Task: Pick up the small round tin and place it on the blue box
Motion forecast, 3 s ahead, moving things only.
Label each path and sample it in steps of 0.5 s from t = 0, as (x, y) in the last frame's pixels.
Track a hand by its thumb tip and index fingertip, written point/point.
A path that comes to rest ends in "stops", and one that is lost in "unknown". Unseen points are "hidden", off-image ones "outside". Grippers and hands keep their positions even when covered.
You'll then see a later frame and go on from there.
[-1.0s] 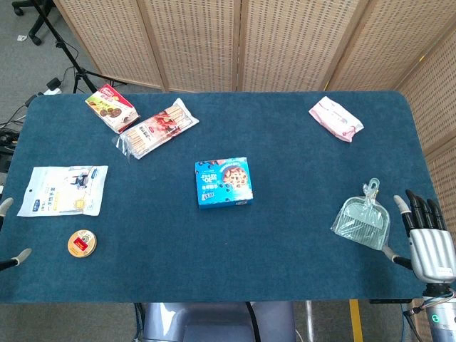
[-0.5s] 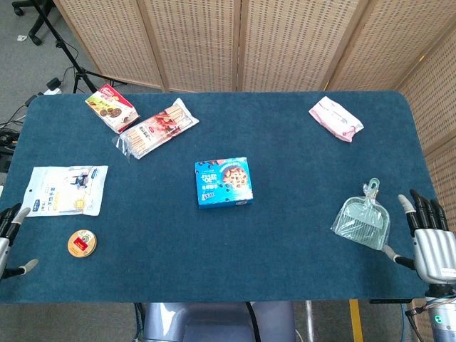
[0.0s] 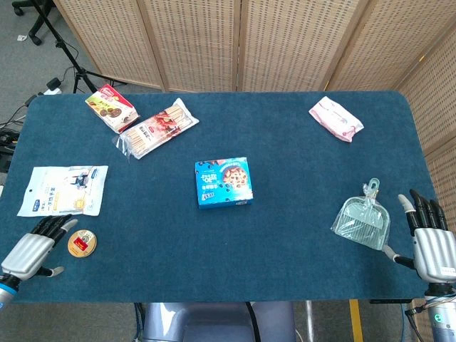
small round tin: (82, 244) (81, 247) (81, 237) (132, 198) (192, 173) (217, 176) (219, 178)
left hand: (63, 269)/(76, 221) (79, 264)/(90, 234) (84, 253)/(94, 226) (134, 215)/(146, 187) (191, 188)/(206, 162) (213, 189)/(232, 163) (215, 192)/(236, 163)
right hand: (384, 247)/(400, 195) (386, 245)/(403, 195) (386, 245)/(404, 194) (392, 242)/(412, 191) (401, 238)/(425, 188) (405, 237)/(430, 187) (406, 236)/(432, 187)

